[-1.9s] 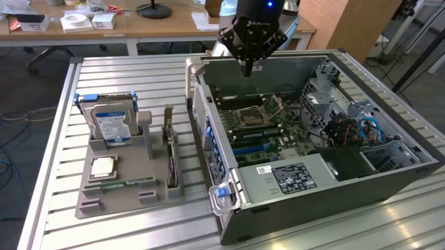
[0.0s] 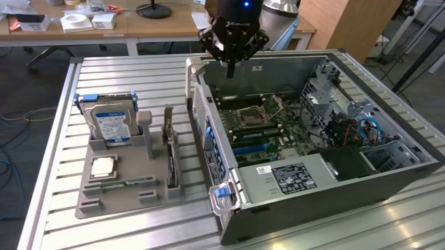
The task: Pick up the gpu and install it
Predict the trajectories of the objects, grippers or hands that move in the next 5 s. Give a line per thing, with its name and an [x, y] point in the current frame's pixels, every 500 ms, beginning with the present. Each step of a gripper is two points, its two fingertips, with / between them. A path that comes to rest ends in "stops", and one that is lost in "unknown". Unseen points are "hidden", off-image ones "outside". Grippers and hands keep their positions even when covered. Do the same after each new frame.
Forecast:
gripper: [229, 75]/[229, 75] [222, 76]/[222, 76] [215, 77]/[214, 77] [207, 77]/[207, 77] [200, 78]/[200, 78] [192, 79]/[192, 79] [184, 80]/[184, 80] [177, 81]/[177, 81] [172, 82]/[172, 82] stops

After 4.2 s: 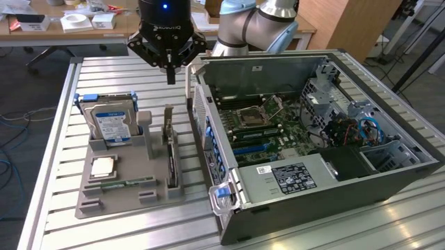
gripper: [172, 82]/[172, 82] [171, 82]/[171, 82] [170, 82]/[170, 82] [170, 83]/[170, 83] [170, 86]/[170, 86] [170, 88]/[170, 88] [170, 92]/[170, 92] [170, 95]/[170, 95] [170, 98]/[170, 98] stops

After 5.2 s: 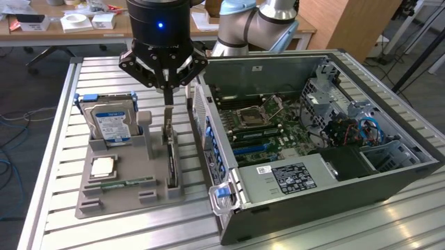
gripper: [170, 102]/[169, 102] [170, 102]/[169, 102] [170, 102]/[169, 102] [174, 102]/[165, 102] [178, 101]/[160, 102] [179, 101]/[160, 102] [181, 101]/[158, 103] [181, 105]/[159, 106] [181, 109]/[159, 110] [181, 112]/[159, 114] [181, 115]/[160, 117]

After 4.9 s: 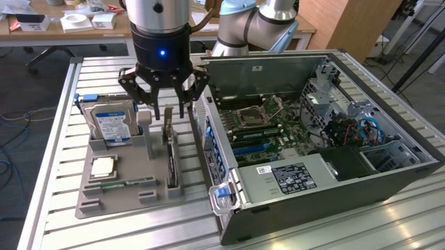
gripper: [181, 115]/[160, 116] [181, 118]/[160, 119] [181, 121]/[160, 123] [181, 124]/[161, 126] [181, 127]/[161, 129] [181, 131]/[161, 132] [181, 134]/[162, 135] [181, 136]/[162, 138] [181, 139]/[162, 141] stops

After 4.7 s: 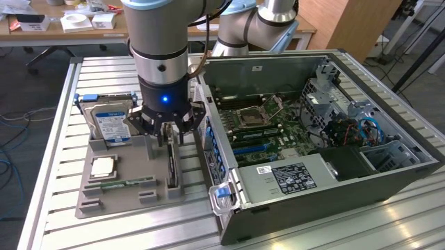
gripper: [181, 141]/[162, 143] [179, 142]/[161, 143] [179, 143]/[161, 145] [180, 144]/[161, 146] [180, 146]/[161, 148] [180, 146]/[161, 148] [180, 148]/[161, 150] stops

